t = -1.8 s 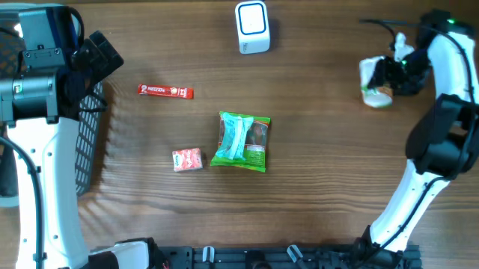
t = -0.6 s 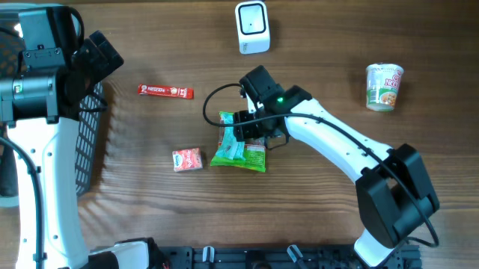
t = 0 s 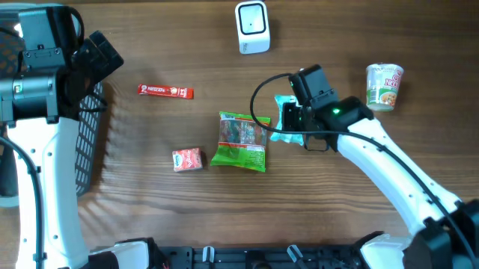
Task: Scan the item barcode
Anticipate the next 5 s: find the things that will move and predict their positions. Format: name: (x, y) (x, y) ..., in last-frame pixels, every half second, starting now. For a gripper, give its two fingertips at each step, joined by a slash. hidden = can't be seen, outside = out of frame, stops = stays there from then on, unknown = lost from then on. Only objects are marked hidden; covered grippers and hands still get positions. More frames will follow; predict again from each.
light blue packet: (289, 120) (289, 125) (292, 125) (294, 127) (297, 128) (298, 126) (299, 126) (302, 129) (305, 133) (308, 137) (322, 116)
right gripper: (287, 126)/(287, 117) (285, 128)/(285, 118) (290, 119)/(290, 105) (291, 131)/(290, 119) (291, 140)/(291, 129) (292, 131)/(292, 120) (306, 114)/(306, 101) (309, 116)/(310, 107) (308, 125)/(310, 118) (308, 133)/(310, 130) (323, 111)/(326, 108)

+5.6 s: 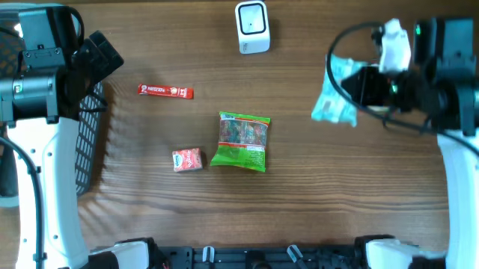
light blue packet: (340, 90) (260, 6) (250, 10) (297, 60) (343, 110) (353, 121) stops
right gripper: (342, 84)/(344, 81) (253, 7)/(249, 4) (245, 5)/(241, 5) (292, 54)/(290, 51) (339, 103)/(338, 98) (345, 123)/(344, 113) (339, 136)/(340, 122) (256, 151)/(253, 135) (238, 154)/(234, 138) (238, 158)/(237, 141) (237, 157)/(239, 143)

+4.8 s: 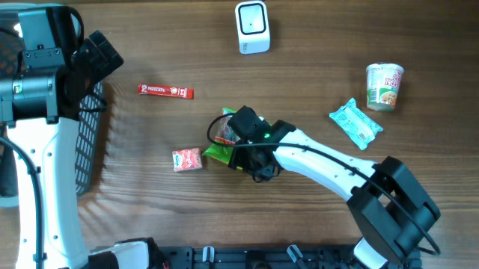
green snack bag: (237, 141) (237, 141) (282, 122) (297, 122) (298, 132) (298, 132) (279, 140) (279, 146) (281, 144) (292, 139) (290, 142)
right gripper: (236, 161)/(238, 143) (240, 151)/(242, 143) (285, 132)/(283, 124) (280, 131)/(279, 120) (257, 140)/(257, 123) (281, 107)/(281, 93) (262, 134)/(260, 120) (271, 150)/(268, 134) (277, 154)/(276, 139) (291, 149)/(290, 136) (288, 144)/(287, 132)

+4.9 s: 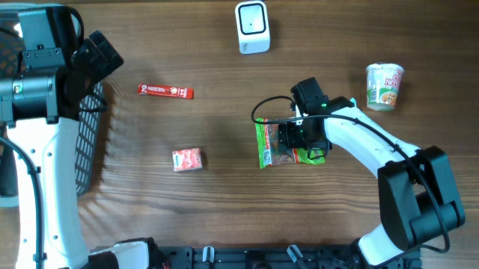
green snack bag: (289, 142) (296, 144) (288, 144) (296, 132) (302, 122) (291, 96) (271, 66) hidden hidden (310, 103) (312, 116)
right gripper: (284, 143)/(284, 130) (301, 145)/(301, 137) (295, 141)/(296, 137) (308, 130)/(310, 127) (313, 119)/(316, 116) (301, 100)/(303, 97) (274, 65)/(277, 62) (255, 26)/(259, 24) (257, 26)/(260, 24) (314, 98)/(313, 92) (305, 108)/(303, 97)

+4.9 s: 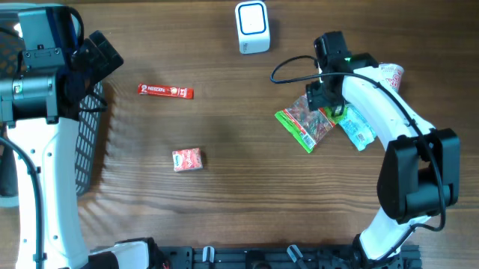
small pink tissue pack: (187, 159) (187, 159) (187, 159) (186, 155) (184, 147) (183, 143) hidden hidden hidden hidden hidden
right gripper: (314, 108)/(311, 96) (268, 109)/(271, 105) (204, 160)/(197, 148) (183, 172)/(173, 158) (190, 158)/(182, 145) (195, 151)/(188, 138) (196, 151)/(188, 138) (197, 152)/(188, 138) (194, 149)/(185, 133) (192, 147)/(184, 131) (193, 150)/(186, 134)

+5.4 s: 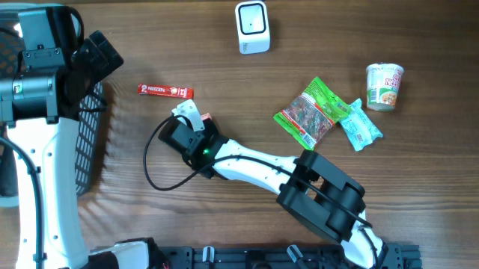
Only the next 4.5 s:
small pink tissue pack: (204, 127) (205, 127) (208, 132) (216, 142) (220, 150) (213, 154) hidden hidden (204, 143) (189, 161)
right gripper: (194, 153)/(189, 137) (195, 153)/(190, 137) (201, 152)/(196, 138) (212, 150)/(208, 140) (220, 155)/(215, 146) (215, 178)/(205, 162) (216, 181)/(205, 166) (214, 175)/(206, 162) (208, 144)/(205, 138) (200, 155)/(200, 150)

